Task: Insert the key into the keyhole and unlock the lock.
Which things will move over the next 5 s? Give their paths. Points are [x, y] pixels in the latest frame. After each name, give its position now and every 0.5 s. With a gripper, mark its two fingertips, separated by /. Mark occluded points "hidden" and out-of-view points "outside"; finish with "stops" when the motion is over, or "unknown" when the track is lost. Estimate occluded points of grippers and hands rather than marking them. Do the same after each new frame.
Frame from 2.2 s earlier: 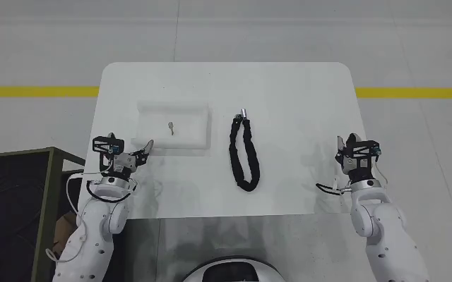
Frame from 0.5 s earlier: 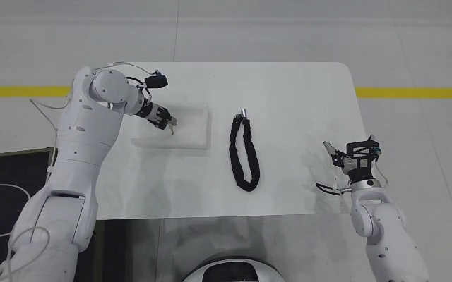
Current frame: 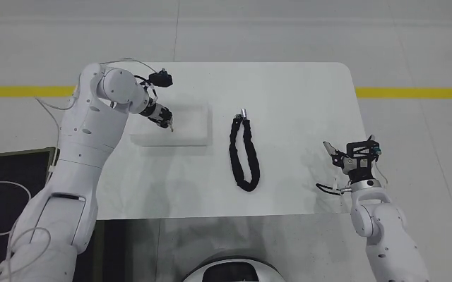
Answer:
small silver key: [170, 125] [166, 118] [154, 85] stops
robot's left gripper: [171, 122]/[172, 122] [166, 113]/[166, 114] [148, 82]/[148, 81] [148, 85]/[148, 85] stops
robot's right gripper: [323, 142]/[370, 136] [323, 142]/[370, 136] [323, 142]/[370, 136] [313, 141]/[358, 132] [240, 137]/[276, 122] [233, 122]/[270, 113] [233, 122]/[269, 113] [233, 122]/[269, 113] [238, 128]/[276, 120] [244, 127]/[260, 122] [240, 129]/[258, 124]

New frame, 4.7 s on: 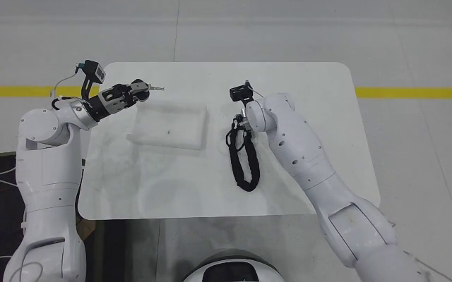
small silver key: [155, 88] [155, 88] [155, 88] [155, 88] [155, 88] [155, 88] [155, 88] [155, 88] [157, 89] [168, 92] [184, 100]
black sleeved chain lock: [244, 152] [244, 147] [245, 142] [244, 156] [242, 171] [242, 171] [241, 170] [240, 144] [236, 134] [236, 139] [233, 144]
robot's left gripper: [148, 85]/[148, 85] [148, 85]/[148, 85] [148, 85]/[148, 85] [148, 85]/[148, 85] [148, 85]/[148, 85] [148, 85]/[148, 85] [148, 85]/[148, 85] [148, 85]/[148, 85] [148, 85]/[148, 85] [148, 85]/[148, 85] [188, 100]/[188, 100]
robot's right gripper: [241, 128]/[259, 122] [241, 128]/[252, 125] [250, 116]/[251, 116] [251, 132]/[252, 132] [238, 154]/[252, 150] [235, 158]/[250, 153] [245, 153]/[246, 152] [253, 119]/[254, 118] [249, 117]/[249, 117] [256, 113]/[256, 113] [232, 132]/[231, 132]

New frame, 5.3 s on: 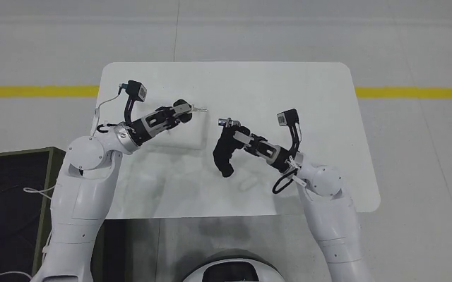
small silver key: [198, 109] [202, 121] [203, 124] [205, 124] [207, 125] [209, 126] [209, 129] [208, 133] [218, 123] [227, 113] [233, 107]
black sleeved chain lock: [229, 145] [224, 148] [224, 149] [223, 149] [223, 149] [223, 149] [224, 150] [225, 150] [234, 140] [244, 129] [250, 123]
robot's left gripper: [191, 106]/[191, 106] [196, 117]/[196, 117] [197, 120]/[197, 120] [199, 120]/[199, 120] [203, 122]/[203, 122] [207, 127]/[207, 127] [208, 130]/[208, 130] [207, 135]/[207, 136] [202, 137]/[202, 137] [192, 128]/[196, 135] [172, 112]/[197, 153]
robot's right gripper: [233, 134]/[233, 134] [228, 135]/[228, 135] [227, 138]/[227, 138] [227, 138]/[227, 138] [226, 138]/[226, 138] [227, 134]/[227, 134] [228, 133]/[228, 133] [229, 137]/[229, 137] [225, 137]/[225, 137] [235, 128]/[235, 128] [252, 114]/[253, 113]

